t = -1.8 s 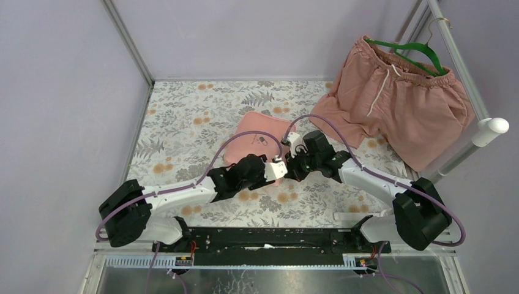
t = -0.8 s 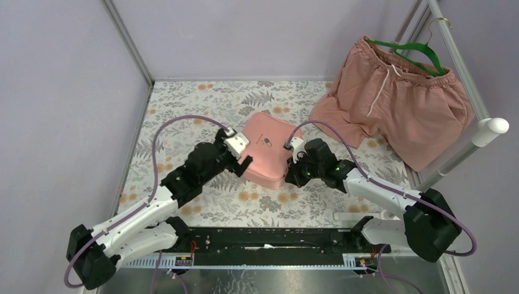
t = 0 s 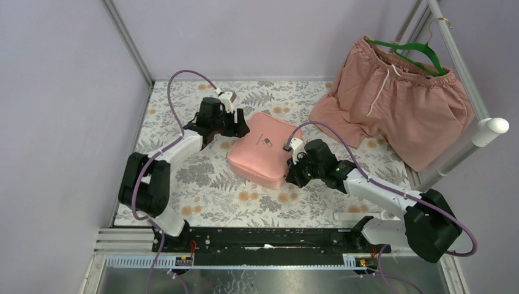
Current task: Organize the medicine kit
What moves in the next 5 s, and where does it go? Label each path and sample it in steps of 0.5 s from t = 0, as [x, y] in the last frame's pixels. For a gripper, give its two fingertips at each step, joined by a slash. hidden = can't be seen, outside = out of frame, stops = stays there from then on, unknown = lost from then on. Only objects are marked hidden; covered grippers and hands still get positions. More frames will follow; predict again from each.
pink medicine kit case: [265, 150] [266, 150] [264, 149] [249, 142] [241, 139] [240, 139] [241, 139] [245, 137] [257, 136] [268, 139] [276, 145]
robot's left gripper: [235, 127]/[249, 129] [247, 129]/[247, 129] [239, 138]/[239, 138] [232, 146]/[232, 146] [217, 149]/[230, 151] [241, 153]/[252, 169] [244, 153]/[253, 169] [245, 146]/[254, 160] [244, 145]/[254, 159] [243, 145]/[253, 158] [234, 138]/[253, 149]
robot's right gripper: [287, 180]/[287, 180] [287, 180]/[287, 180] [288, 177]/[288, 177] [284, 160]/[284, 160] [273, 149]/[273, 149] [274, 150]/[274, 150] [274, 151]/[274, 151] [277, 154]/[277, 154] [277, 164]/[277, 164] [272, 170]/[272, 170] [279, 178]/[279, 178]

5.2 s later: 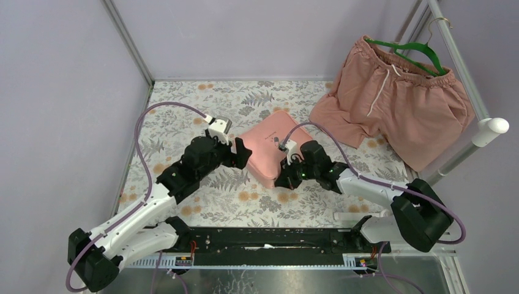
pink medicine kit case: [276, 149] [271, 153] [274, 153] [274, 153] [274, 153] [274, 153] [274, 153] [272, 154] [263, 155] [250, 152] [250, 152]
robot's left gripper: [232, 145]/[252, 151] [221, 151]/[243, 154] [234, 168]/[257, 174] [255, 186]/[278, 191] [256, 189]/[278, 191] [219, 141]/[241, 133] [238, 127]/[257, 124] [246, 137]/[262, 136] [236, 155]/[253, 155] [220, 161]/[241, 158] [213, 138]/[236, 136]
robot's right gripper: [275, 184]/[275, 184] [276, 176]/[284, 172] [296, 164]/[310, 167] [297, 155]/[308, 161] [296, 156]/[307, 161] [305, 152]/[317, 158] [320, 157]/[334, 163] [309, 159]/[322, 164] [295, 146]/[307, 150] [278, 139]/[290, 139] [294, 163]/[303, 160]

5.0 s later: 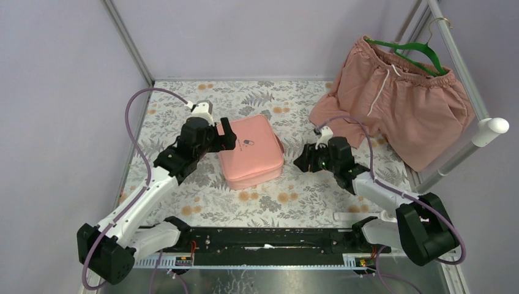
pink medicine kit case: [250, 152] [249, 151] [243, 149] stops
robot's left gripper: [213, 138]/[236, 136] [213, 139]/[236, 138] [207, 137]/[230, 136] [206, 138]/[229, 137] [203, 137]/[225, 136] [203, 138]/[226, 137] [203, 138]/[226, 137] [209, 156]/[229, 152] [210, 167]/[226, 160] [205, 162]/[219, 154] [209, 162]/[217, 157]
robot's right gripper: [294, 162]/[303, 160] [284, 170]/[292, 163] [263, 173]/[270, 164] [268, 179]/[274, 168] [268, 167]/[272, 160] [268, 165]/[269, 163] [269, 162]/[269, 162] [273, 163]/[273, 163] stops

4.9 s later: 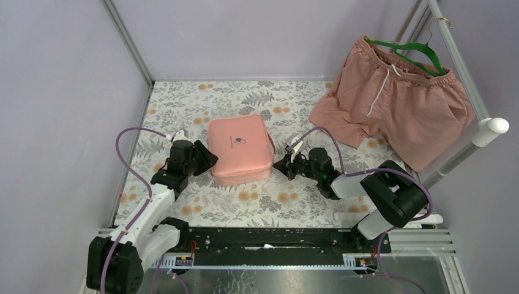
pink medicine kit case: [241, 149] [243, 149] [244, 150] [245, 153] [246, 156] [247, 159] [244, 155] [242, 150] [242, 149] [242, 149] [246, 147]
robot's left gripper: [207, 163]/[217, 157] [213, 159]/[214, 159] [215, 157]/[215, 157] [215, 157]/[215, 157] [216, 157]/[216, 157] [215, 157]/[215, 157] [214, 159]/[214, 159] [208, 166]/[219, 160] [219, 143]/[238, 149] [245, 161]/[257, 182] [240, 159]/[249, 174]
robot's right gripper: [274, 165]/[274, 165] [274, 166]/[274, 166] [277, 169]/[277, 169] [273, 178]/[273, 178] [271, 185]/[271, 185] [267, 192]/[267, 192] [274, 178]/[274, 178] [276, 160]/[276, 160] stops

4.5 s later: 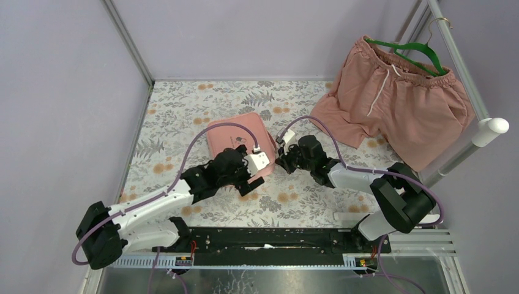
pink medicine kit case: [242, 149] [247, 147] [252, 144] [254, 143] [255, 142] [255, 142] [260, 144] [266, 148] [276, 148] [269, 145] [251, 151]
robot's left gripper: [244, 161]/[256, 182] [240, 159]/[249, 173] [247, 164]/[248, 165] [248, 164]/[249, 165] [249, 164]/[250, 166] [250, 164]/[251, 166] [231, 141]/[252, 152] [214, 135]/[236, 134] [229, 107]/[250, 109] [238, 120]/[255, 122] [218, 134]/[237, 135]
robot's right gripper: [276, 162]/[276, 162] [277, 163]/[277, 163] [280, 169]/[280, 169] [277, 172]/[277, 172] [273, 176]/[273, 176] [263, 175]/[263, 175] [270, 176]/[270, 176] [288, 177]/[288, 177] [309, 165]/[309, 165] [300, 156]/[300, 156] [286, 151]/[286, 151]

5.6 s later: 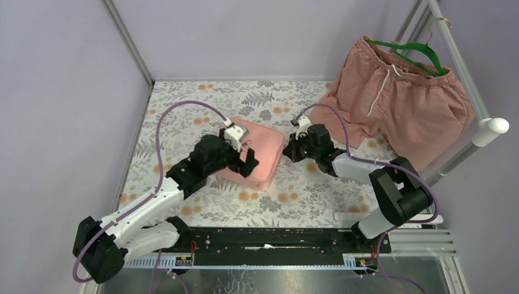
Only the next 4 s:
robot's left gripper: [240, 148]/[259, 161] [257, 170]/[271, 191] [251, 165]/[266, 184] [252, 164]/[266, 178] [253, 163]/[267, 176] [237, 151]/[258, 163] [204, 131]/[226, 128] [206, 136]/[226, 130] [226, 176]/[237, 164]
robot's right gripper: [283, 152]/[283, 152] [283, 154]/[283, 154] [283, 155]/[283, 155] [280, 165]/[280, 165] [274, 176]/[274, 176] stops

